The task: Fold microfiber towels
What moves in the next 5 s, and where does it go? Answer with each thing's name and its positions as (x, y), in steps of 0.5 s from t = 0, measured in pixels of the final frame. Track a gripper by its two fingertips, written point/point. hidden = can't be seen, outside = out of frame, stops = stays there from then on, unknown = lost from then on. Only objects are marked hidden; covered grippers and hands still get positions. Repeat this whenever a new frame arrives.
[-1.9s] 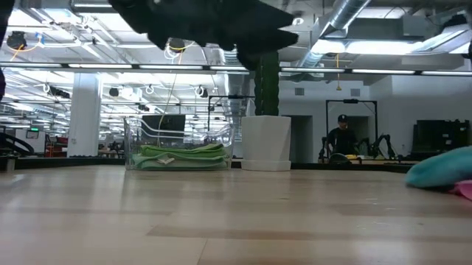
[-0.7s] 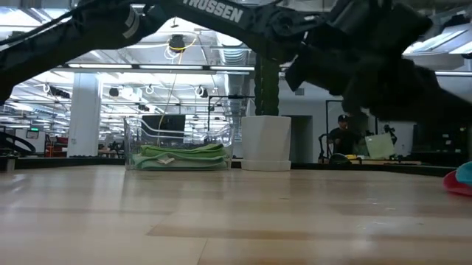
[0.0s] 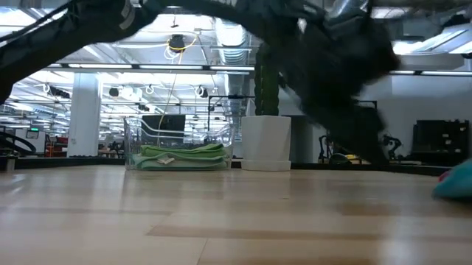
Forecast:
teal microfiber towel: (457, 183) (284, 129) (296, 145) (308, 160) (317, 173) (317, 173) (319, 171) (333, 155) (325, 147) (313, 148) (312, 149)
robot's left gripper: (391, 161)/(379, 148) outside outside (153, 30)/outside (149, 15)/outside (161, 15)/outside (160, 15)/outside (183, 4)/outside (219, 57)/(217, 38) (312, 63)/(323, 51) (327, 117)/(344, 121)
robot's right gripper: outside (280, 10)/(279, 14) (325, 144)/(311, 146) (289, 97)/(281, 100) (398, 105)/(370, 109) (360, 156)/(335, 150) (338, 180)/(325, 175) (300, 77)/(300, 77) (325, 101)/(325, 101) (325, 96)/(325, 96) (328, 96)/(328, 96)

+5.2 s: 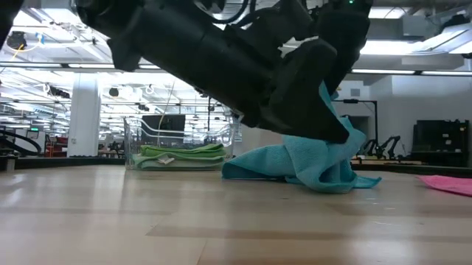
teal microfiber towel: (311, 149) (290, 122) (270, 94) (215, 65) (215, 103) (229, 120) (224, 125) (214, 129) (214, 95) (232, 124) (219, 139)
robot's left gripper: (326, 132)/(344, 135) (342, 107)/(343, 107) outside outside outside outside (122, 20)/(122, 20) (132, 60)/(132, 60) outside outside (113, 42)/(113, 42)
robot's right gripper: (327, 96)/(327, 96) (335, 96)/(335, 96) (369, 42)/(369, 42) outside outside outside (327, 40)/(327, 40) (312, 52)/(312, 52) outside outside (314, 52)/(314, 52)

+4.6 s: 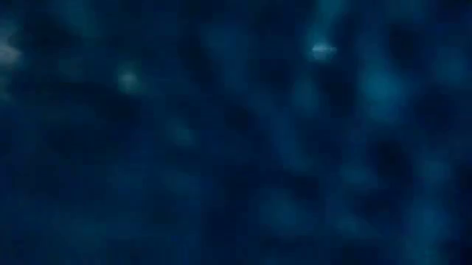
teal microfiber towel: (236, 132) (215, 140) (206, 140) (205, 140) (203, 151) (206, 144) (206, 150) (205, 158) (203, 169) (202, 182) (199, 186)
robot's left gripper: outside (115, 56)/(115, 56) (105, 79)/(105, 79) (81, 83)/(81, 83) (48, 117)/(48, 117) (139, 53)/(139, 53) (111, 102)/(111, 102) (79, 96)/(79, 96) (47, 143)/(47, 143) (20, 156)/(20, 156) outside
robot's right gripper: outside (312, 66)/(312, 66) (318, 59)/(318, 59) (357, 64)/(357, 64) (370, 92)/(370, 93) (313, 78)/(313, 78) (320, 92)/(320, 91) (337, 113)/(337, 113) (350, 133)/(349, 133) (382, 147)/(374, 146) (383, 137)/(372, 137)

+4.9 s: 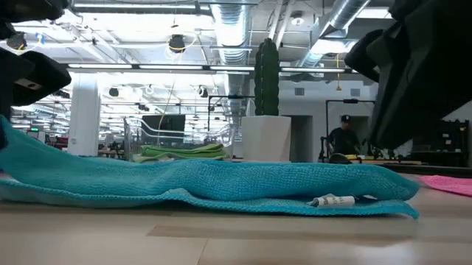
teal microfiber towel: (199, 185) (197, 188) (195, 190) (195, 190) (184, 192) (184, 192) (184, 194) (184, 194) (186, 195) (187, 197) (188, 198)
robot's left gripper: outside outside outside outside (72, 80)/(41, 70) outside outside (6, 167)/(6, 167) (55, 147)/(55, 147) outside outside
robot's right gripper: (388, 143)/(377, 142) (358, 124)/(348, 125) (287, 90)/(285, 91) (302, 132)/(299, 133) (346, 212)/(343, 211) (347, 216)/(344, 215) (236, 49)/(235, 51) (146, 183)/(146, 184) (158, 209)/(158, 209) (123, 70)/(124, 72) (94, 238)/(96, 237)

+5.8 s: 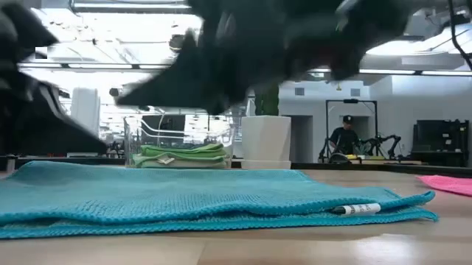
teal microfiber towel: (188, 201) (188, 201) (188, 201) (188, 201) (188, 200) (187, 196) (184, 193) (181, 191) (181, 191) (188, 190) (189, 185)
robot's left gripper: (108, 146)/(108, 146) (88, 178)/(88, 178) (87, 179)/(87, 179) (82, 183)/(82, 183) (89, 181)/(89, 181) (106, 166)/(106, 166) (121, 147)/(121, 147) (124, 89)/(122, 88) (156, 123)/(156, 123) (153, 175)/(153, 175) (160, 171)/(160, 171)
robot's right gripper: (121, 100)/(121, 100) (146, 185)/(147, 185) (176, 162)/(176, 162) (208, 172)/(208, 172) (244, 184)/(244, 184) (257, 183)/(257, 183) (259, 135)/(259, 135) (285, 132)/(284, 132) (294, 169)/(291, 167) (301, 179)/(300, 178) (275, 144)/(275, 144)

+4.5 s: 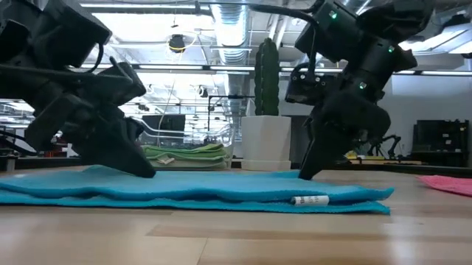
teal microfiber towel: (188, 190) (189, 185) (190, 180) (184, 174) (178, 174) (173, 177) (171, 177) (170, 177) (168, 179) (165, 182) (162, 185)
robot's left gripper: (153, 175)/(153, 175) (160, 171)/(160, 171) (161, 170)/(161, 170) (166, 188)/(166, 188) (176, 189)/(176, 189) (177, 188)/(177, 188) (178, 187)/(178, 187) (178, 186)/(178, 186) (179, 186)/(179, 186) stops
robot's right gripper: (301, 179)/(300, 178) (275, 144)/(275, 144) (239, 142)/(239, 142) (219, 129)/(219, 129) (206, 135)/(207, 136) (204, 153)/(205, 154) (193, 143)/(198, 146) (226, 119)/(228, 121) (250, 138)/(249, 141) (235, 118)/(234, 124) (221, 104)/(221, 111)

